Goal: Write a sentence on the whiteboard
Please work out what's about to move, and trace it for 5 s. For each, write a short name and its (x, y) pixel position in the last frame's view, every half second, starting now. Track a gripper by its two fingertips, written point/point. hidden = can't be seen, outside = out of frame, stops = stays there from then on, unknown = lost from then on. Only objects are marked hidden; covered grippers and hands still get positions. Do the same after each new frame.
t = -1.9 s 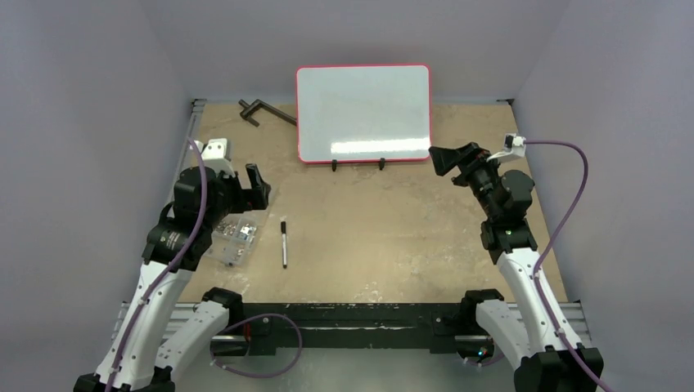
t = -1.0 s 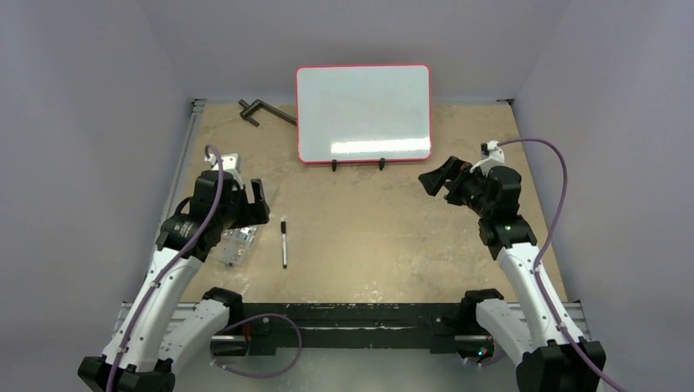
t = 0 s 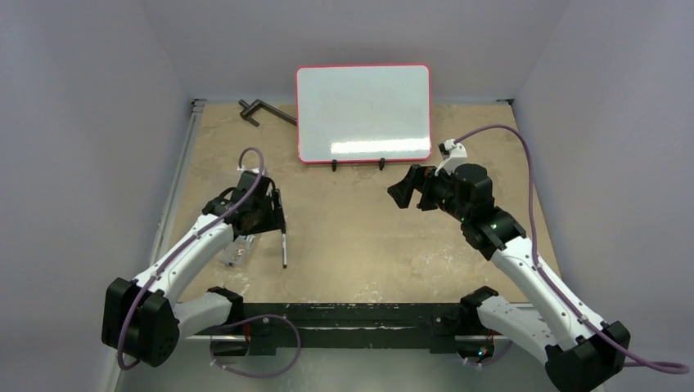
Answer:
white marker pen: (284, 246) (284, 246) (284, 246) (298, 240) (312, 240) (311, 241) (317, 233) (334, 208) (342, 194) (341, 186) (341, 184)
black marker cap: (283, 227) (283, 227) hidden hidden hidden hidden (311, 214) (323, 193) (327, 181) (323, 174) (323, 173)
robot's left gripper: (261, 228)/(282, 224) (269, 231)/(285, 228) (278, 234)/(286, 231) (302, 227)/(304, 226) (304, 228)/(312, 225) (301, 229)/(307, 227) (310, 220)/(311, 220) (324, 195)/(325, 194) (328, 182)/(329, 180) (324, 176)/(325, 174) (324, 176)/(325, 174)
robot's right gripper: (389, 188)/(417, 186) (388, 190)/(416, 188) (388, 190)/(416, 188) (389, 190)/(416, 188) (390, 191)/(417, 188) (390, 191)/(417, 189) (382, 198)/(407, 194) (370, 196)/(389, 189) (337, 198)/(354, 187) (336, 191)/(345, 186) (336, 188)/(344, 185)

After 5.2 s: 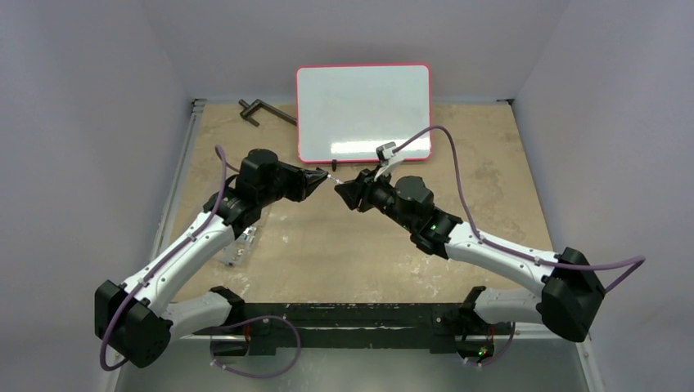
white marker pen: (342, 184) (339, 199) (342, 222) (345, 238) (345, 238) (345, 238) (346, 239) (348, 232) (353, 204) (352, 185) (351, 175)
black marker cap: (323, 173) (326, 192) (331, 210) (335, 222) (335, 222) (336, 222) (336, 223) (339, 216) (339, 189) (335, 171) (332, 163)
robot's left gripper: (324, 175)/(325, 174) (324, 175)/(324, 173) (324, 175)/(324, 174) (306, 211)/(320, 197) (320, 223)/(331, 216) (328, 221)/(338, 216) (332, 220)/(333, 219) (336, 216)/(337, 215) (331, 182)/(332, 180) (328, 166)/(329, 165) (326, 159)/(326, 157)
robot's right gripper: (336, 186)/(343, 183) (334, 181)/(341, 179) (334, 178)/(341, 175) (355, 196)/(383, 193) (375, 199)/(405, 197) (381, 199)/(412, 196) (384, 200)/(415, 197) (377, 204)/(407, 198) (364, 197)/(386, 194) (345, 189)/(362, 186) (335, 175)/(351, 171)

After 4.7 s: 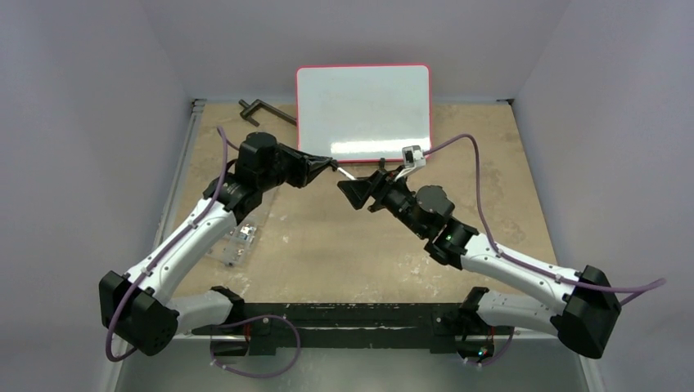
white marker pen: (352, 178) (349, 173) (347, 169) (345, 167) (345, 167) (342, 167) (344, 168) (350, 170) (345, 172) stops
black marker cap: (334, 166) (331, 161) (328, 158) (326, 156) (324, 156) (322, 156) (324, 157) (328, 161) (322, 164) stops
robot's left gripper: (327, 162)/(328, 160) (324, 157)/(324, 156) (322, 154)/(322, 153) (319, 153)/(319, 151) (318, 153)/(318, 151) (317, 154)/(317, 152) (306, 168)/(311, 145) (300, 177)/(312, 166) (311, 162)/(317, 159) stops
robot's right gripper: (339, 182)/(355, 178) (335, 170)/(348, 168) (335, 168)/(344, 167) (333, 166)/(340, 165) (334, 163)/(339, 162) (335, 162)/(337, 162) (336, 163)/(338, 162) (350, 170)/(352, 169) (343, 170)/(344, 169) (336, 168)/(336, 167) (335, 167)/(336, 166)

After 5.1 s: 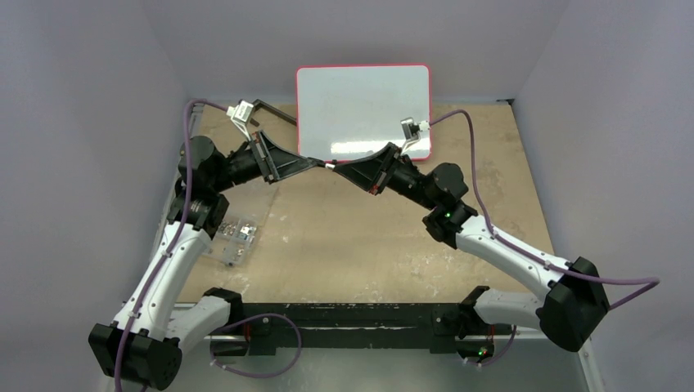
white marker pen: (342, 169) (344, 172) (343, 171) (344, 172) (351, 177) (372, 177) (391, 181) (398, 185) (398, 183) (395, 180) (392, 178)
black marker cap: (318, 164) (321, 166) (320, 165) (317, 165) (313, 164) (308, 197) (309, 238) (317, 244) (323, 239) stops
robot's left gripper: (313, 162)/(313, 161) (315, 162)/(315, 162) (316, 162)/(317, 160) (319, 161)/(320, 160) (310, 155)/(311, 154) (302, 188)/(304, 187) (306, 244)/(309, 243) (305, 241)/(321, 238) (300, 187)/(323, 186) (292, 131)/(307, 127) (292, 117)/(305, 112)
robot's right gripper: (335, 167)/(336, 166) (338, 169)/(338, 169) (337, 169)/(337, 168) (335, 169)/(336, 168) (356, 173)/(356, 173) (372, 175)/(374, 174) (390, 182)/(392, 181) (394, 184)/(397, 183) (394, 182)/(397, 182) (391, 178)/(393, 178) (388, 174)/(390, 173)

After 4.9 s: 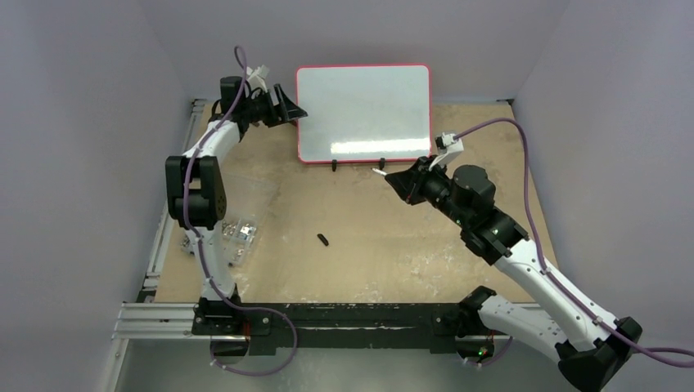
white marker pen: (393, 178) (389, 179) (386, 179) (386, 178) (387, 181) (392, 186) (397, 193) (399, 201) stops
red-framed whiteboard: (363, 114) (363, 114) (363, 114) (365, 113) (364, 116) (363, 126) (367, 149) (370, 165) stops
robot's left gripper: (293, 118)/(306, 113) (292, 115)/(303, 109) (302, 121)/(306, 116) (306, 116)/(307, 115) (308, 124)/(308, 124) (308, 139)/(308, 139) (314, 165)/(314, 164) (314, 189)/(314, 189) (303, 191)/(313, 190) (283, 163)/(303, 163) (293, 123)/(307, 123)
robot's right gripper: (388, 175)/(390, 174) (384, 176)/(386, 176) (381, 176)/(384, 175) (382, 176)/(385, 175) (384, 178)/(386, 178) (390, 185)/(392, 184) (397, 193)/(399, 192) (400, 202)/(402, 201) stops

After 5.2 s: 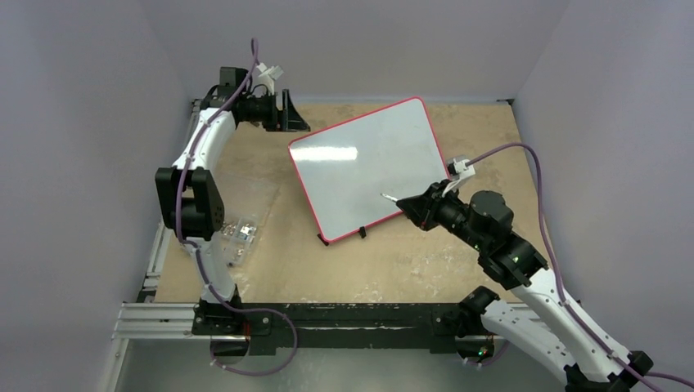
white marker pen: (401, 201) (398, 200) (396, 199) (396, 199) (396, 198) (391, 198) (383, 198) (372, 193) (357, 182) (349, 177) (346, 177)
robot's left gripper: (297, 128)/(309, 127) (311, 131)/(318, 130) (320, 138)/(322, 138) (320, 139)/(322, 139) (321, 140)/(323, 140) (326, 141)/(327, 141) (327, 144)/(327, 144) stops
robot's right gripper: (399, 200)/(401, 199) (395, 199)/(397, 198) (393, 197)/(395, 196) (393, 197)/(395, 196) (393, 196)/(395, 195) (392, 195)/(394, 194) (379, 197)/(381, 196) (370, 194)/(372, 193) (350, 183)/(352, 181) (346, 176)/(349, 174) (333, 171)/(335, 170)

